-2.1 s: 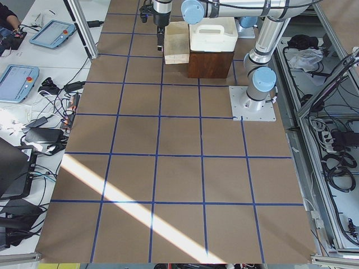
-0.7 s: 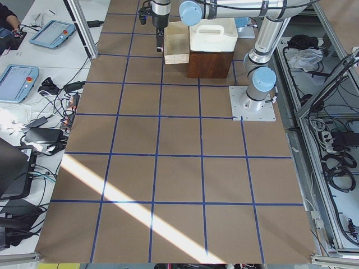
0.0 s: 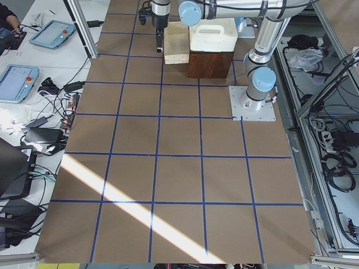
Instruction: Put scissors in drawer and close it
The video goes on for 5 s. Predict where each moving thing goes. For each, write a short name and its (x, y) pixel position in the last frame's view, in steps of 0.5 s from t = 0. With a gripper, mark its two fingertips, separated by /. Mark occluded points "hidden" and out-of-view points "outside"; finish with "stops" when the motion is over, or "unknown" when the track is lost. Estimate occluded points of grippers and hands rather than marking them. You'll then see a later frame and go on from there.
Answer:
robot's right gripper: outside (155, 5)/(146, 5) (155, 6)/(145, 5) (155, 5)/(145, 5) (155, 6)/(146, 6) (154, 7)/(145, 7) (153, 8)/(147, 8) (149, 6)/(148, 6) (150, 5)/(147, 5) (148, 3)/(147, 3) outside

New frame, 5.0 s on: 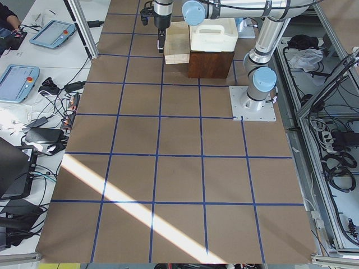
orange-handled scissors: hidden hidden hidden (172, 23) (173, 29) (173, 36) (174, 42) (174, 43) stops
robot's left gripper: (161, 54)/(161, 43) (161, 54)/(161, 43) (161, 54)/(161, 42) (161, 54)/(161, 42) (161, 54)/(161, 43) (161, 55)/(161, 44) (160, 57)/(160, 46) (162, 55)/(162, 44) (163, 54)/(163, 43) (166, 51)/(166, 40) (169, 52)/(168, 42)
robot's right gripper: outside outside (159, 5)/(157, 4) (175, 20)/(173, 20) (177, 31)/(175, 31) (175, 37)/(174, 36) (175, 41)/(174, 40) stops

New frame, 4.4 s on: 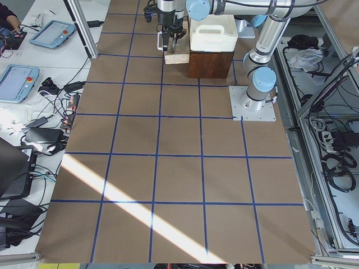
robot's left gripper: (166, 52)/(166, 41) (169, 52)/(168, 41) (170, 51)/(170, 40) (172, 51)/(171, 40) (171, 52)/(171, 41) (164, 53)/(163, 42) (158, 49)/(157, 38) (155, 47)/(154, 37) (153, 49)/(152, 40) (154, 53)/(152, 44) (157, 54)/(155, 45)
robot's right gripper: (176, 42)/(174, 42) (176, 43)/(174, 42) (181, 42)/(169, 40) (179, 38)/(166, 35) (170, 15)/(157, 11) outside outside outside outside stops

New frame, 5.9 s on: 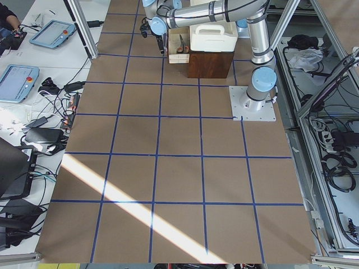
wooden drawer with white handle: (180, 43) (185, 43) (189, 43) (193, 43) (196, 43) (198, 43) stops
robot's left gripper: (163, 53)/(161, 44) (167, 52)/(165, 44) (172, 51)/(170, 43) (177, 51)/(175, 43) (180, 51)/(178, 44) (183, 52)/(181, 45) (183, 53)/(181, 45) (184, 53)/(183, 46) (184, 52)/(182, 45) (172, 48)/(171, 39) (157, 46)/(157, 35)

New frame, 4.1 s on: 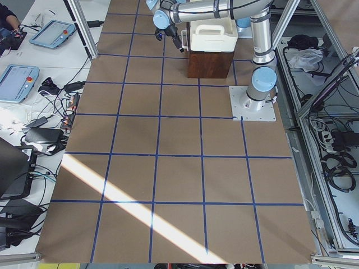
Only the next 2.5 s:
robot's left gripper: (183, 51)/(181, 44) (167, 47)/(166, 38) (154, 46)/(154, 35) (150, 47)/(152, 35) (156, 46)/(158, 34) (162, 50)/(164, 38)

